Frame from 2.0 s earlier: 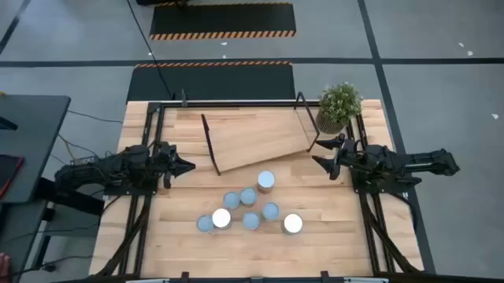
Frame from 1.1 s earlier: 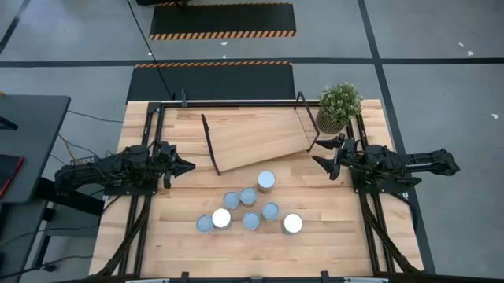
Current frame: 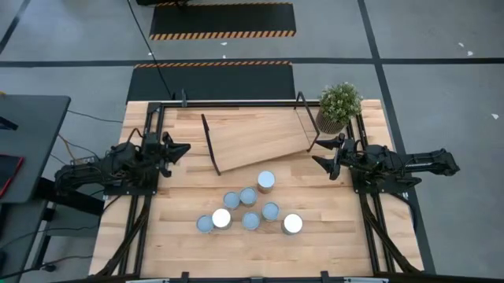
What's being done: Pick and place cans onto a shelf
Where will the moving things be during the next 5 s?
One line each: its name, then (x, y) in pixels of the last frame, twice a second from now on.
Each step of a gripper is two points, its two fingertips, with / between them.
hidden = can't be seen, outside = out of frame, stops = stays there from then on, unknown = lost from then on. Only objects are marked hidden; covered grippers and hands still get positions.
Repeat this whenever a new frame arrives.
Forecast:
orange-labeled can: (266, 182) (266, 182) (266, 182) (266, 182) (266, 182) (266, 182) (266, 182) (266, 182) (265, 182) (269, 159) (273, 138)
robot's left gripper: (190, 145)/(190, 147) (183, 139)/(182, 140) (180, 131)/(179, 131) (188, 131)/(188, 131) (192, 134)/(192, 134) (194, 139)/(193, 139) (195, 135)/(193, 141) (188, 124)/(191, 133) stops
robot's right gripper: (311, 156)/(315, 141) (329, 126)/(333, 118) (334, 125)/(329, 122) (316, 146)/(314, 134) (284, 167)/(287, 151) (282, 181)/(281, 161) (280, 191)/(276, 171) (268, 189)/(264, 168) (266, 191)/(262, 172) (267, 180)/(263, 163) (275, 145)/(270, 129)

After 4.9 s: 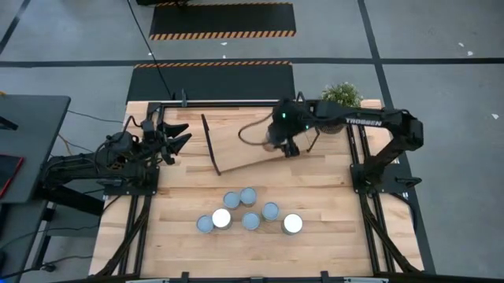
orange-labeled can: (272, 141) (281, 130) (285, 125) (286, 120) stops
robot's left gripper: (189, 126)/(192, 134) (189, 125)/(192, 133) (189, 125)/(192, 133) (189, 125)/(192, 133) (189, 126)/(193, 134) (190, 128)/(193, 136) (191, 129)/(193, 134) (192, 132)/(194, 137) stops
robot's right gripper: (274, 148)/(269, 131) (280, 133)/(277, 117) (285, 129)/(282, 111) (285, 122)/(284, 104) (270, 144)/(269, 124) (287, 195)/(286, 174) (314, 226)/(310, 206) (310, 238)/(305, 218) (297, 236)/(290, 216) (289, 235)/(283, 214) (285, 228)/(283, 211)

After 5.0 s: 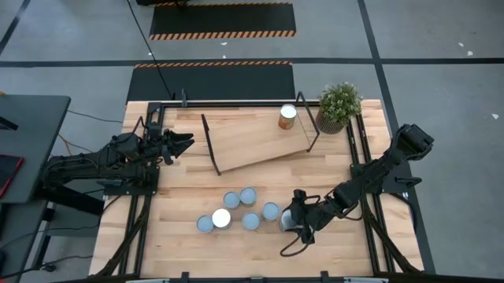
blue and yellow can: (289, 221) (284, 173) (286, 154) (288, 144) (290, 138) stops
robot's left gripper: (194, 135)/(194, 140) (194, 135)/(195, 141) (193, 135)/(195, 141) (193, 135)/(195, 141) (193, 135)/(195, 141) (193, 135)/(195, 141) (196, 142)/(195, 150) (196, 143)/(196, 151) (196, 145)/(196, 153) (197, 146)/(196, 153) (197, 153)/(194, 160)
robot's right gripper: (285, 228)/(283, 211) (275, 176)/(281, 161) (268, 146)/(280, 135) (270, 141)/(283, 129) (278, 134)/(289, 119) (277, 127)/(289, 112) (257, 149)/(264, 131) (252, 173)/(255, 153) (265, 196)/(265, 176) (278, 203)/(279, 182) (276, 202)/(277, 182)

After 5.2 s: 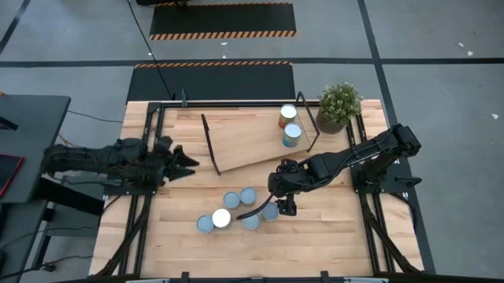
teal-labeled can: (221, 219) (221, 219) (222, 219) (223, 219) (225, 219) (235, 225) (248, 235) (256, 242) (259, 243) (264, 243) (266, 232)
robot's left gripper: (200, 165)/(196, 173) (199, 203)/(197, 214) (207, 209)/(208, 221) (210, 204)/(213, 216) (210, 203)/(213, 215) (222, 210)/(225, 222) (241, 217)/(244, 229) (245, 218)/(248, 232) (241, 228)/(244, 242) (250, 232)/(253, 245) (254, 226)/(258, 239)
robot's right gripper: (275, 202)/(277, 182) (266, 200)/(265, 178) (260, 201)/(259, 179) (260, 207)/(258, 184) (260, 208)/(259, 185) (261, 210)/(259, 187) (269, 228)/(264, 204) (272, 254)/(266, 230) stops

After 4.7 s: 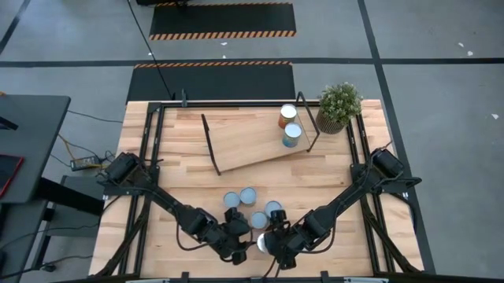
teal-labeled can: (266, 243) (265, 225) (264, 208) (264, 189) (265, 162) (266, 134) (267, 123) stops
robot's left gripper: (252, 229)/(256, 243) (254, 224)/(258, 237) (251, 217)/(254, 229) (243, 190)/(244, 199) (238, 162)/(239, 169) (233, 133)/(236, 139) (231, 121)/(234, 127) (232, 124)/(234, 130) (231, 134)/(233, 140) (220, 153)/(222, 159) (208, 181)/(208, 187)
robot's right gripper: (270, 253)/(267, 231) (269, 251)/(265, 231) (271, 244)/(267, 223) (261, 192)/(260, 172) (260, 152)/(261, 134) (263, 130)/(264, 114) (265, 124)/(267, 109) (267, 128)/(269, 110) (264, 119)/(266, 100) (256, 147)/(256, 126) (269, 168)/(270, 147)

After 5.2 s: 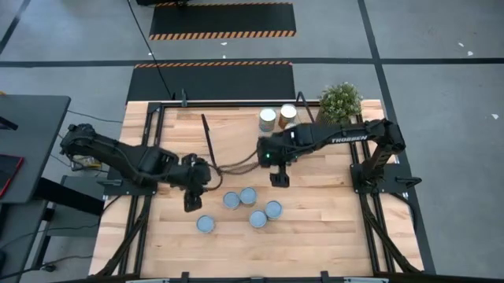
short silver-topped can: (257, 219) (257, 219) (257, 219) hidden hidden (250, 215) (249, 215) (249, 215) (248, 214) (247, 209) (247, 208)
robot's left gripper: (207, 184)/(208, 191) (207, 196)/(210, 201) (216, 201)/(219, 204) stops
robot's right gripper: (271, 178)/(271, 157) (275, 216)/(271, 193) (258, 242)/(251, 219) (256, 235)/(249, 215) (260, 231)/(251, 212) (269, 234)/(263, 214) (260, 233)/(256, 212) (255, 229)/(258, 208) (252, 229)/(256, 208) (245, 223)/(249, 202) (249, 223)/(250, 207)

